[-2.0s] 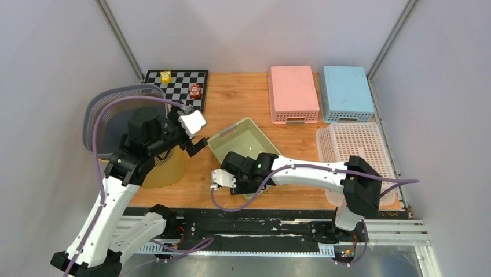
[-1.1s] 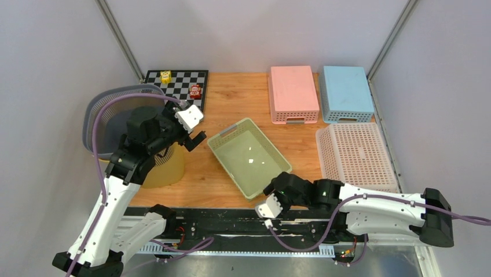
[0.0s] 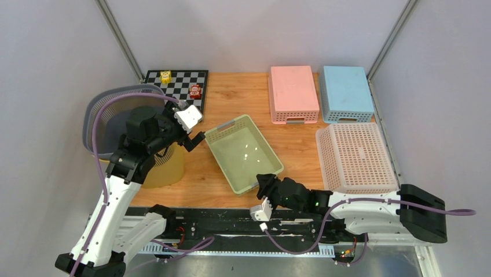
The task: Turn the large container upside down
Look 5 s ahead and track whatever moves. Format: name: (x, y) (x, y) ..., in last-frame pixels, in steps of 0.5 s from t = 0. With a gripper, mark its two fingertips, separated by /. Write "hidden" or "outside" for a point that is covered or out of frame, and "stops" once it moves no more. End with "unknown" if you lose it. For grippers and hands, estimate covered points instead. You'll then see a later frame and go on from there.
green perforated basket: (244, 154) (244, 154) (241, 152) (240, 149) (239, 144) (245, 140) (244, 133) (248, 134) (250, 138) (252, 143) (252, 145)
robot's left gripper: (188, 109)/(205, 131) (189, 109)/(206, 131) (189, 109)/(206, 131) (188, 106)/(205, 130) (185, 98)/(204, 122) (185, 98)/(204, 121) (185, 98)/(204, 121) (186, 98)/(205, 121) (187, 100)/(206, 123) (189, 103)/(207, 126) (192, 106)/(208, 129)
robot's right gripper: (260, 184)/(256, 176) (257, 181)/(255, 176) (252, 171)/(252, 169) (254, 162)/(254, 160) (258, 152)/(258, 149) (264, 139)/(265, 137) (269, 129)/(270, 128) (276, 130)/(277, 130) (280, 139)/(281, 139) (284, 145)/(285, 146) (283, 149)/(285, 150)

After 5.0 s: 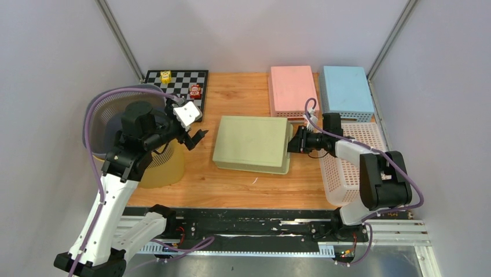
green perforated basket: (252, 145) (249, 146) (243, 148) (242, 148) (242, 148) (242, 148) (243, 146) (243, 145) (243, 146) (244, 146) (247, 144)
robot's left gripper: (192, 106)/(208, 129) (196, 111)/(210, 135) (202, 125)/(212, 149) (212, 141)/(216, 165) (212, 140)/(214, 163) (209, 140)/(212, 161) (205, 136)/(209, 157) (200, 133)/(206, 154) (200, 134)/(206, 154) (202, 134)/(207, 154) (202, 126)/(208, 145)
robot's right gripper: (283, 149)/(285, 149) (282, 151)/(286, 152) (284, 155)/(289, 155) (286, 136)/(291, 133) (275, 123)/(281, 119) (270, 130)/(276, 127) (268, 134)/(273, 130) (268, 133)/(273, 129) (268, 125)/(274, 121) (270, 137)/(275, 133) (274, 147)/(279, 143)

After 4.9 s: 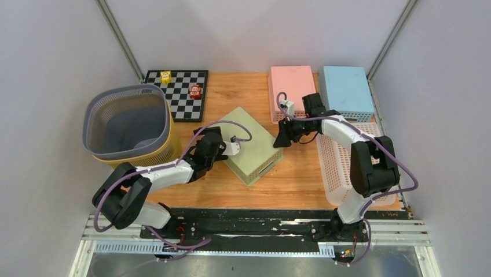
green perforated basket: (246, 145) (250, 136) (249, 135) (249, 135) (249, 135) (249, 135) (249, 132) (245, 124) (237, 109) (236, 96) (236, 95)
robot's left gripper: (202, 128)/(208, 147) (199, 120)/(205, 138) (193, 110)/(206, 129) (202, 122)/(212, 148) (192, 131)/(204, 155) stops
robot's right gripper: (273, 146)/(278, 141) (273, 150)/(278, 145) (274, 142)/(279, 131) (266, 165)/(264, 144) (254, 170)/(248, 151) (252, 166)/(247, 149) (250, 161)/(247, 145) (245, 152)/(242, 137) (236, 137)/(234, 122) (235, 121)/(233, 108) (235, 118)/(234, 103)

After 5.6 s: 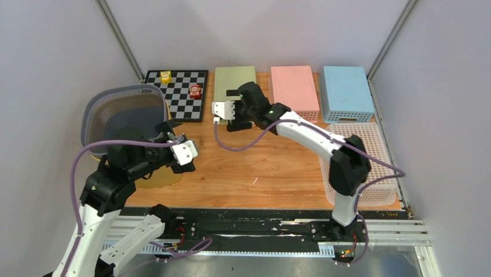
large grey mesh bin: (132, 130) (132, 130) (129, 128) (122, 124) (122, 122) (115, 118) (99, 95) (96, 70) (123, 59) (180, 78) (229, 96)
robot's left gripper: (183, 123)/(196, 151) (167, 107)/(184, 126) (150, 104)/(172, 111) (158, 114)/(158, 114) (153, 118)/(154, 118) (146, 113)/(146, 113) (134, 93)/(134, 93) (127, 76)/(127, 76) (144, 67)/(145, 67) (186, 68)/(186, 68) (245, 111)/(245, 111)
robot's right gripper: (238, 119)/(238, 96) (249, 137)/(250, 112) (255, 147)/(255, 122) (256, 147)/(256, 122) (255, 146)/(256, 121) (255, 146)/(256, 121) (255, 146)/(256, 121) (255, 145)/(256, 119) (259, 133)/(263, 107) (304, 85)/(327, 60) (294, 110)/(308, 79)

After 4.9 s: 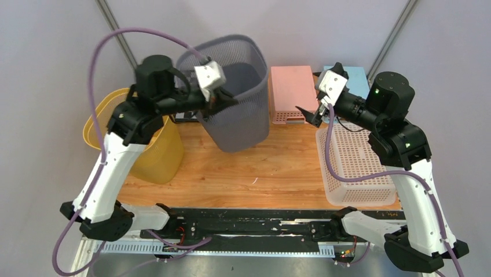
large grey mesh bin: (229, 93) (233, 111) (238, 129) (239, 128) (240, 130) (243, 133) (249, 136) (258, 134) (260, 137) (257, 146) (255, 154)
robot's left gripper: (238, 100)/(239, 100) (252, 149)/(252, 149) (251, 143)/(251, 148) (242, 121)/(244, 151) (196, 91)/(214, 118) (190, 90)/(210, 115) (190, 90)/(210, 116) (197, 94)/(215, 121) (209, 113)/(221, 138) (210, 133)/(219, 157) (198, 139)/(211, 161)
robot's right gripper: (296, 105)/(312, 74) (288, 139)/(292, 107) (275, 161)/(271, 132) (259, 154)/(256, 128) (253, 151)/(250, 132) (251, 150)/(251, 150) (251, 140)/(251, 140) (267, 114)/(267, 114) (274, 109)/(275, 109) (281, 116)/(282, 116) (284, 132)/(287, 131)

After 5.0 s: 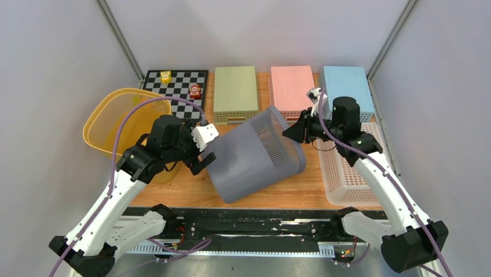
large grey mesh bin: (255, 155) (259, 153) (262, 150) (263, 150) (263, 149) (262, 147) (260, 144) (254, 143) (246, 142) (240, 141) (239, 140)
robot's left gripper: (198, 139)/(211, 161) (192, 135)/(209, 154) (209, 157)/(220, 174) (218, 161)/(228, 175) (218, 159)/(230, 170) (218, 153)/(231, 163) (217, 146)/(229, 155) (216, 137)/(228, 148) (217, 126)/(228, 139) (219, 118)/(230, 132) (222, 115)/(232, 130)
robot's right gripper: (284, 132)/(286, 131) (292, 130)/(296, 128) (296, 124)/(300, 123) (295, 126)/(300, 123) (293, 127)/(298, 123) (294, 127)/(299, 125) (296, 127)/(300, 125) (296, 128)/(300, 127) (294, 134)/(297, 133) (290, 141)/(293, 141) (289, 144)/(292, 143)

